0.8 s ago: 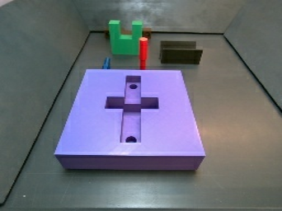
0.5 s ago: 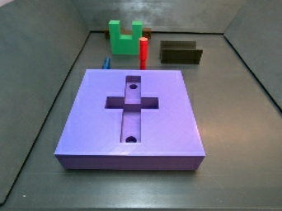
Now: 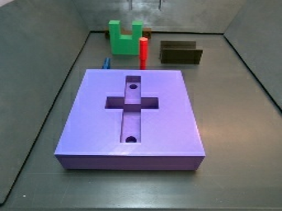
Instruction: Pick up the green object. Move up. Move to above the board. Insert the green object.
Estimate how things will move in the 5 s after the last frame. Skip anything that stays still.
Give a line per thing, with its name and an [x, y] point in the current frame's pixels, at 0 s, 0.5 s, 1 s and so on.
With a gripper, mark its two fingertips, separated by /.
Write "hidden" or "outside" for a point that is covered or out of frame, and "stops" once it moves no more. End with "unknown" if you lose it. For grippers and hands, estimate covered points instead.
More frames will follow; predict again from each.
green U-shaped block: [126, 38] [126, 38] [126, 38] [126, 38] [127, 38] [128, 37] [127, 37] [126, 35] [127, 26] hidden hidden
gripper: [159, 9]/[131, 9] [156, 18]/[129, 17] [155, 25]/[128, 23] [154, 33]/[128, 31] [153, 33]/[127, 32] [145, 33]/[133, 32] [144, 32]/[132, 31] [143, 33]/[132, 32] [145, 24]/[133, 23] outside outside

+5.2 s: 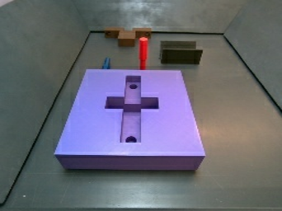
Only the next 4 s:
green U-shaped block: hidden hidden [109, 0] [125, 23] [137, 52] [134, 67] [132, 77] [131, 83] [130, 89]
gripper: outside outside outside [163, 6]/[136, 6] [173, 49]/[150, 48] [167, 57]/[144, 56] [162, 70]/[140, 70] [162, 75]/[141, 75] [158, 84]/[138, 84]

